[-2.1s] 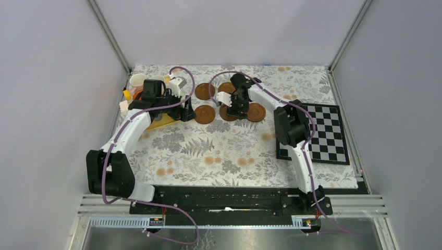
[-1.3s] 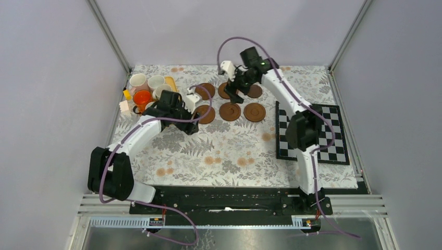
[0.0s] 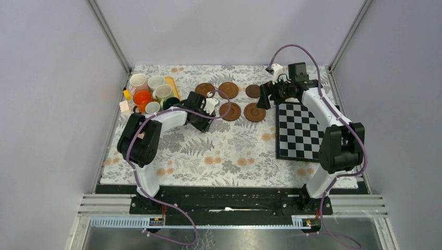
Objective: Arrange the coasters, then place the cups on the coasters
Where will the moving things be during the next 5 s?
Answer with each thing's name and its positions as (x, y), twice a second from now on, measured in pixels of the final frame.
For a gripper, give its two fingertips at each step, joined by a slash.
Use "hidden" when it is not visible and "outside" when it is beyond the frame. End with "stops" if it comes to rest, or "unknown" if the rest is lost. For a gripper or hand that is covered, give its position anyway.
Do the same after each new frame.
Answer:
robot's left gripper: (202, 125)/(208, 130) (203, 122)/(209, 126) (200, 106)/(213, 115) (169, 94)/(187, 100) (137, 108)/(155, 111) (130, 119)/(142, 123) (138, 121)/(145, 126) (140, 116)/(147, 123) (146, 117)/(149, 121) (148, 122)/(149, 123) (148, 122)/(149, 124)
robot's right gripper: (257, 106)/(269, 99) (257, 106)/(269, 99) (256, 105)/(269, 98) (249, 88)/(264, 78) (246, 99)/(259, 91) (252, 115)/(263, 105) (253, 119)/(263, 109) stops

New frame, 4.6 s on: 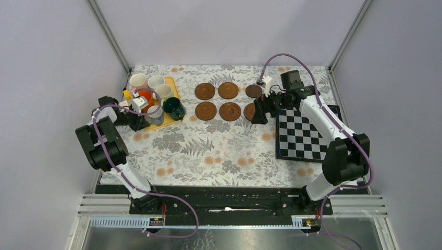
small grey-blue cup: (155, 115) (155, 110) (187, 99) (234, 90) (249, 84) (253, 84) stops
robot's left gripper: (149, 123)/(150, 124) (147, 120)/(149, 122) (181, 107)/(182, 108) (227, 95)/(228, 96) (242, 90)/(244, 92) (245, 92)/(247, 93) (248, 89)/(249, 90) (248, 92)/(249, 93) (247, 87)/(252, 92) (240, 81)/(253, 91) (214, 73)/(231, 81)
robot's right gripper: (252, 122)/(262, 112) (253, 120)/(263, 111) (264, 109)/(277, 104) (277, 102)/(293, 98) (280, 102)/(296, 100) stops

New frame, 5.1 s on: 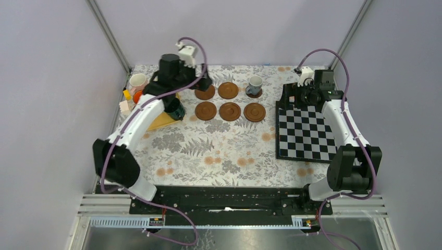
robot's left gripper: (195, 77)/(213, 81) (146, 101)/(166, 100) (156, 123)/(170, 121) (173, 121)/(189, 118) (171, 118)/(182, 114) (173, 117)/(175, 116) (171, 120)/(173, 120) stops
robot's right gripper: (278, 105)/(294, 102) (259, 107)/(274, 102) (260, 109)/(274, 103) (261, 109)/(276, 103) stops

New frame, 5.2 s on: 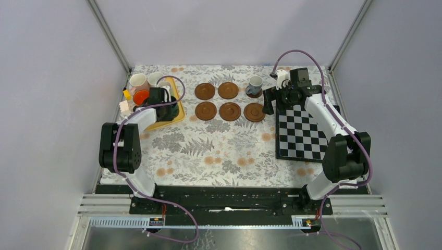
dark green mug: (168, 108) (173, 103) (192, 86) (215, 75) (225, 81) (228, 83) stops
robot's left gripper: (168, 118)/(171, 118) (167, 115)/(170, 115) (191, 92)/(193, 93) (210, 82)/(212, 83) (220, 89)/(222, 90) (222, 90)/(224, 91) (222, 91)/(223, 92) (220, 88)/(227, 91) (219, 80)/(229, 86) stops
robot's right gripper: (263, 111)/(278, 105) (263, 111)/(278, 105) (264, 111)/(279, 105) (272, 113)/(287, 107) stops

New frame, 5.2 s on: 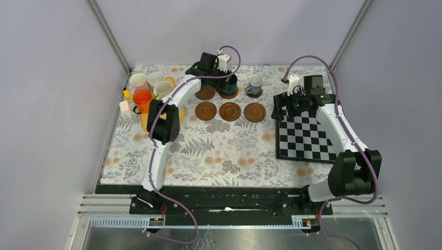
pale green mug: (163, 91) (163, 91) (163, 91) (163, 91) (163, 91) (164, 92) (165, 92) (166, 94) (167, 96) (171, 94) (181, 88)
robot's left gripper: (218, 83)/(228, 88) (221, 86)/(227, 89) (216, 84)/(229, 90) (187, 63)/(205, 66) (154, 102)/(170, 104) (153, 102)/(163, 104) (156, 102)/(165, 103) (165, 101)/(167, 101) (165, 103)/(167, 103) (167, 103)/(168, 103) (177, 95)/(179, 96)

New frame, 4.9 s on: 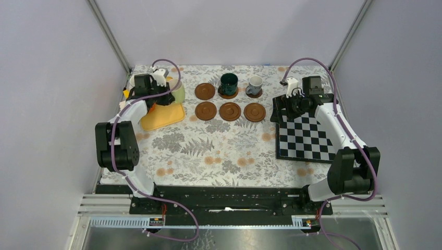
pale green mug: (175, 91) (199, 79) (203, 81) stops
robot's left gripper: (173, 98)/(175, 98) (196, 85)/(198, 86) (201, 89)/(202, 90) (201, 87)/(202, 88) (201, 89)/(202, 90) (201, 89)/(202, 90) (200, 91)/(202, 92) (199, 91)/(201, 92) (196, 88)/(203, 91) stops

